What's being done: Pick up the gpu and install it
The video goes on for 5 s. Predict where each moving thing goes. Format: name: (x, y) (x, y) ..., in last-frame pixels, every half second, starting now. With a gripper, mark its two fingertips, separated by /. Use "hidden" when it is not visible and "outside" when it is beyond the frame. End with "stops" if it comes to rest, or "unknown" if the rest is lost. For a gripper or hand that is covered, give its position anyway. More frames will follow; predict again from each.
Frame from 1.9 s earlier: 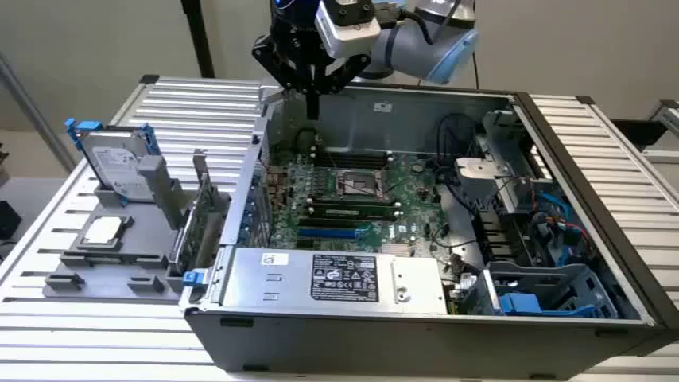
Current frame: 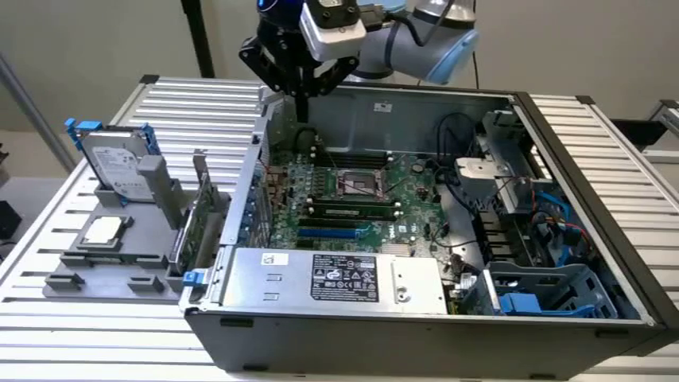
gripper: (305, 119)/(305, 119) (287, 123)/(287, 123) (269, 126)/(269, 126) (249, 129)/(249, 129) (230, 132)/(230, 132) (209, 135)/(209, 135) (190, 140)/(190, 140) (172, 145)/(172, 145) stops

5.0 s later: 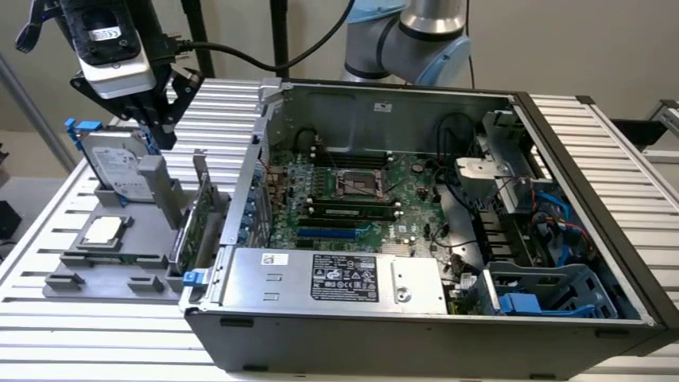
gripper: (168, 146)/(168, 146) (201, 140)/(128, 136) (201, 140)/(128, 136) (202, 146)/(131, 143) (203, 153)/(133, 149) (204, 159)/(135, 156) (205, 166)/(137, 163) (206, 174)/(138, 170) (207, 181)/(140, 178) (208, 187)/(141, 183) (208, 192)/(143, 188)

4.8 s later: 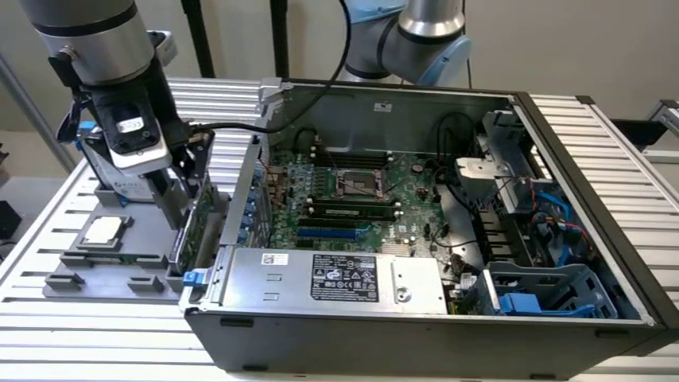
gripper: (208, 190)/(142, 186) (209, 195)/(144, 191) (210, 200)/(146, 196) (212, 204)/(149, 201) (213, 209)/(151, 205) (214, 213)/(153, 210) (216, 217)/(155, 214) stops

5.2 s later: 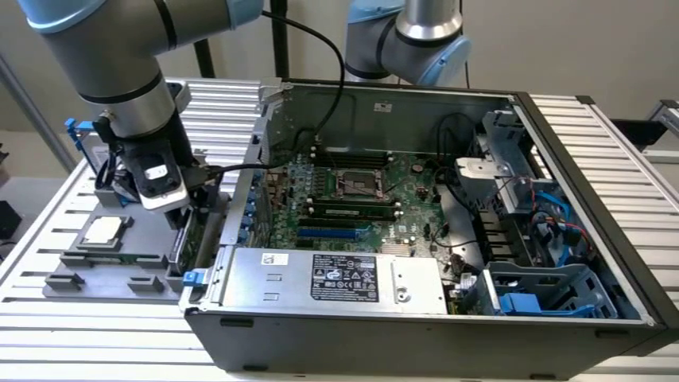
gripper: (217, 217)/(159, 214) (191, 221)/(191, 221) stops

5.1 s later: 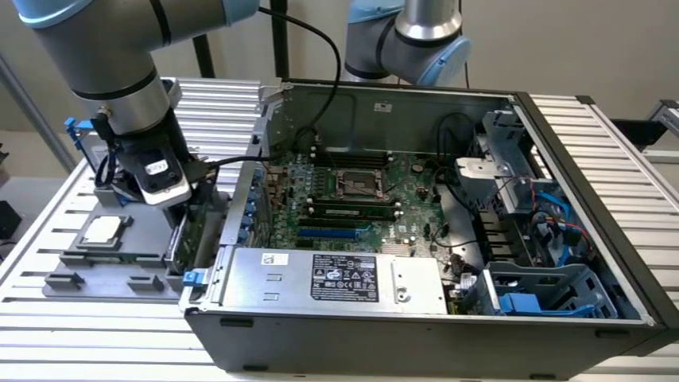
green graphics card: (190, 219) (189, 218) (187, 215) (184, 210) (179, 201) (174, 190) (169, 178) (170, 168) (175, 158) (182, 145) (193, 132)
gripper: (187, 219)/(187, 219) (186, 219)/(186, 219) (185, 215)/(185, 215) (181, 206)/(181, 206) (176, 194)/(176, 194) (172, 182)/(172, 182) (168, 170)/(168, 170) (168, 157)/(168, 157) (175, 143)/(175, 143) (183, 128)/(183, 128) (197, 111)/(197, 111)

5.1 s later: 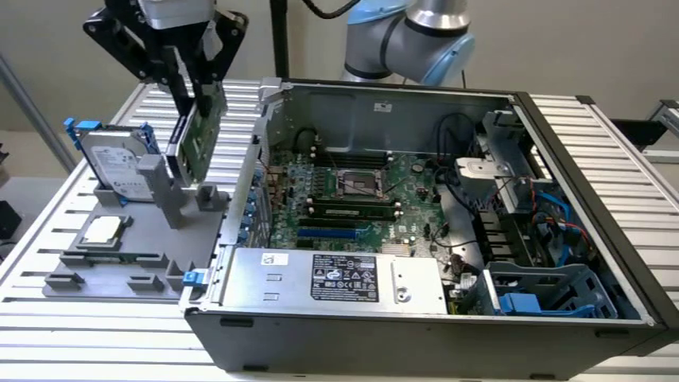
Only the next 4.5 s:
green graphics card: (195, 129) (212, 117) (236, 115) (262, 117) (282, 124) (307, 129) (333, 132) (348, 135) (358, 138) (360, 140)
gripper: (200, 108)/(200, 108) (218, 98)/(218, 98) (241, 99)/(241, 99) (264, 102)/(264, 102) (287, 108)/(287, 108) (309, 114)/(309, 114) (330, 119)/(330, 119) (348, 122)/(348, 122) (355, 126)/(355, 126) (358, 129)/(358, 129)

